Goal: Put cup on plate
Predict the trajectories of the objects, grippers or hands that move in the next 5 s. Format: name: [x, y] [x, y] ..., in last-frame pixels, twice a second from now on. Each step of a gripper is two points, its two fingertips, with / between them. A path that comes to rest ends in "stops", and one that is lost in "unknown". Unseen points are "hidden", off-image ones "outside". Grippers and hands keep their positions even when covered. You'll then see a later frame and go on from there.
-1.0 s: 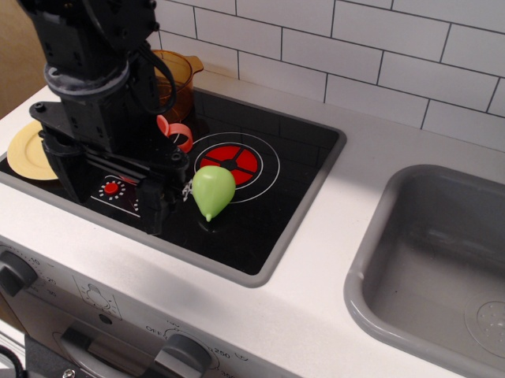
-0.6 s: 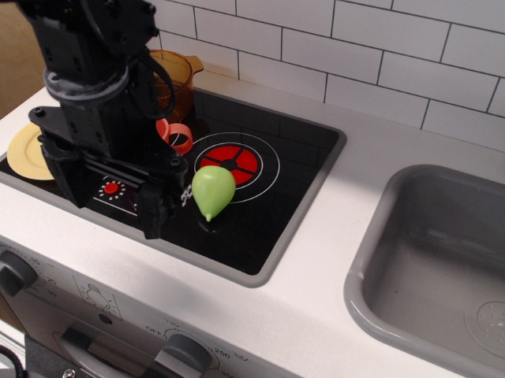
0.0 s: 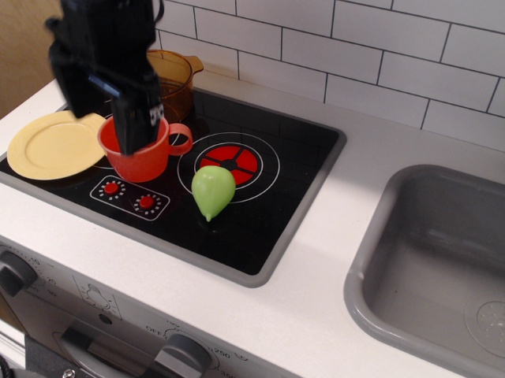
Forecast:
red cup: [142, 146] [142, 146] [142, 146] [142, 146] [142, 146] [141, 147] [139, 151] [125, 142] [85, 118] [70, 121] [66, 130]
black robot gripper: [79, 117]/[131, 153] [121, 94]/[158, 127] [162, 100]/[196, 135] [177, 110]/[201, 140] [177, 117]/[199, 147] [174, 123]/[192, 146] [177, 139]/[185, 151] [164, 127]/[172, 140] [126, 101]/[135, 112] [113, 111]/[118, 121] [111, 124]/[115, 135]

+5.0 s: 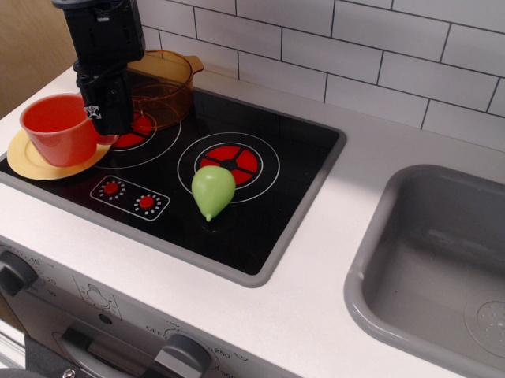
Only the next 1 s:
yellow plate: [60, 145] [56, 147] [51, 153]
black robot gripper: [111, 124]/[115, 135] [109, 129]/[113, 140] [104, 128]/[112, 149]

